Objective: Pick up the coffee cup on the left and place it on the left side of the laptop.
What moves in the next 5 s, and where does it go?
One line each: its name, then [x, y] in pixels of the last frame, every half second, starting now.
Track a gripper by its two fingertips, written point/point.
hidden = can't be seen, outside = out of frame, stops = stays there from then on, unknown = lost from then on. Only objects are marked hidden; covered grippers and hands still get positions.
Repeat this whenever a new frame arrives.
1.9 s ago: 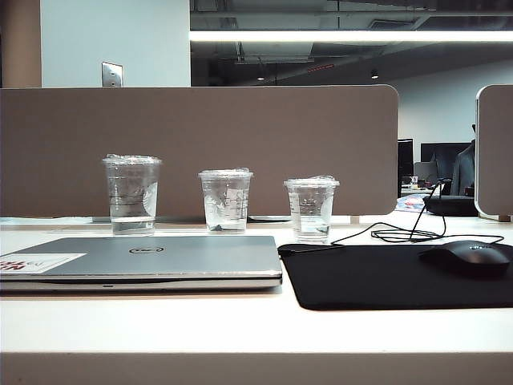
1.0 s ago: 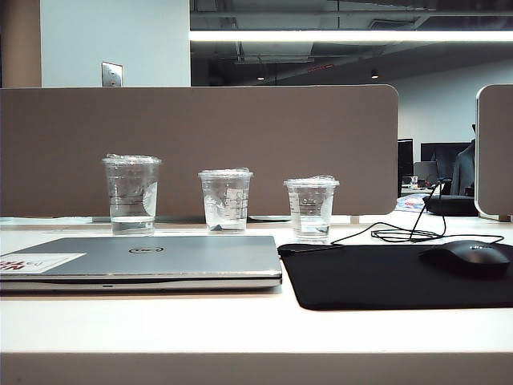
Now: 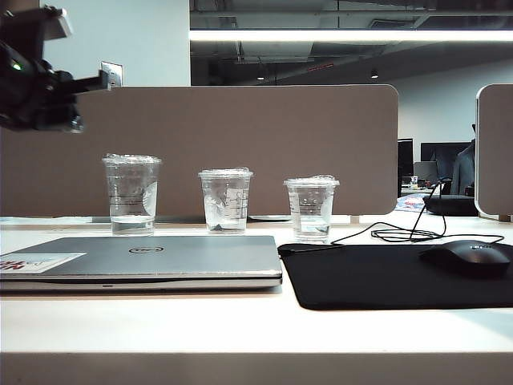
tall clear plastic lidded cup: [132, 194] [132, 194] [134, 194] [141, 194] [144, 195] [145, 195] [145, 195] [145, 195] [128, 154] [65, 131] [13, 154]
robot's left gripper: [79, 121]/[83, 120] [85, 166]/[143, 155] [105, 186]/[156, 176] [115, 198]/[164, 188] [124, 203]/[171, 195] [125, 208]/[171, 200] [129, 205]/[169, 198] [137, 204]/[161, 200] [131, 153]/[154, 151] [63, 131]/[92, 129] outside/[22, 154]

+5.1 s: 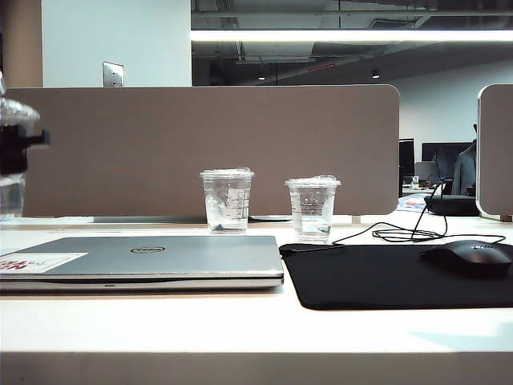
tall clear plastic lidded cup: [8, 157] [4, 186] [4, 194] [5, 201] stops
robot's left gripper: outside/[21, 162] outside/[9, 191] outside outside/[18, 213] outside/[4, 219] outside outside outside outside outside outside

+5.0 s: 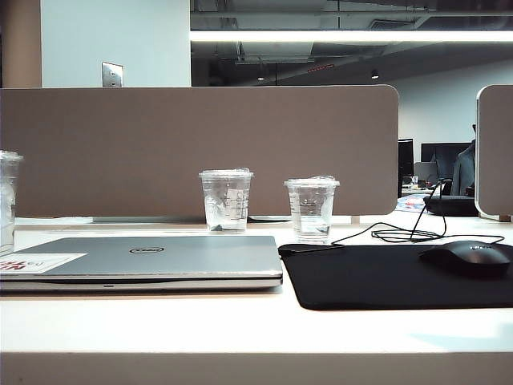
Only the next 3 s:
robot's right gripper: outside outside [494, 46]/[494, 46] outside stops

